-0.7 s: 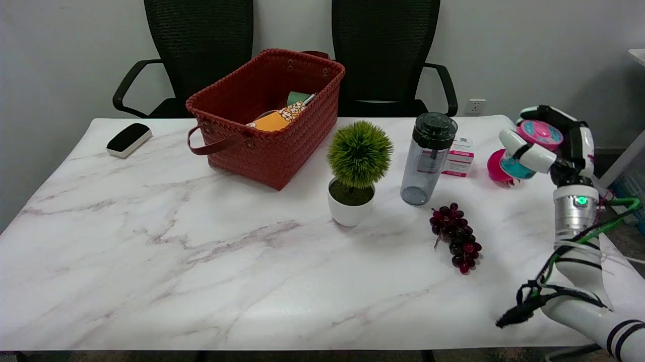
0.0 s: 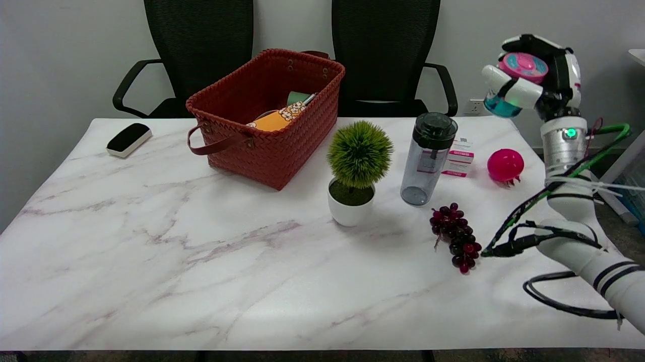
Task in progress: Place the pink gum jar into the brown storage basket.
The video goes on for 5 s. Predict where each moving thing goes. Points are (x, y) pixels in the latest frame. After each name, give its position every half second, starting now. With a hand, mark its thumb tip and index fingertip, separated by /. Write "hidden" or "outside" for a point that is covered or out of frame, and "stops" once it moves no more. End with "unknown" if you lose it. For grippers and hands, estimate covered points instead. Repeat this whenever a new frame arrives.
pink and teal gum jar: (515, 84) (476, 53) (435, 27) (393, 11) (353, 4) (315, 16) (278, 39) (251, 54) (234, 63) (232, 67) (229, 70)
white five-fingered robot hand: (486, 71)/(501, 55) (445, 42)/(459, 26) (418, 22)/(430, 6) outside outside (279, 15)/(281, 0) (239, 41)/(239, 6) (212, 60)/(207, 23) (195, 68)/(192, 35) (192, 67)/(193, 40) (189, 67)/(195, 45)

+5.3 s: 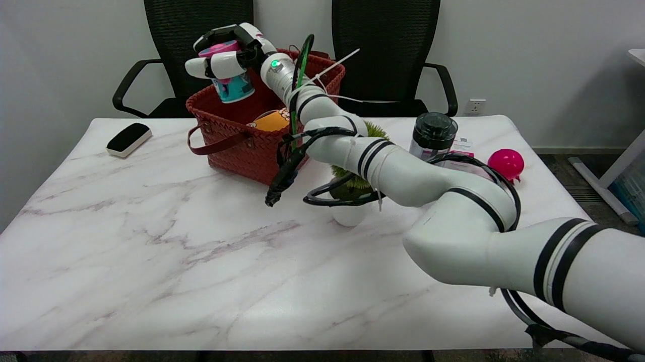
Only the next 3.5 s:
pink and teal gum jar: (228, 72) (245, 86) (253, 101) (256, 115) stops
white five-fingered robot hand: (187, 66)/(195, 48) (208, 78)/(218, 64) (213, 92)/(226, 72) (206, 93)/(236, 47) (202, 71)/(229, 21) (229, 50)/(256, 4) (302, 30)/(332, 2) (376, 11)/(408, 0)

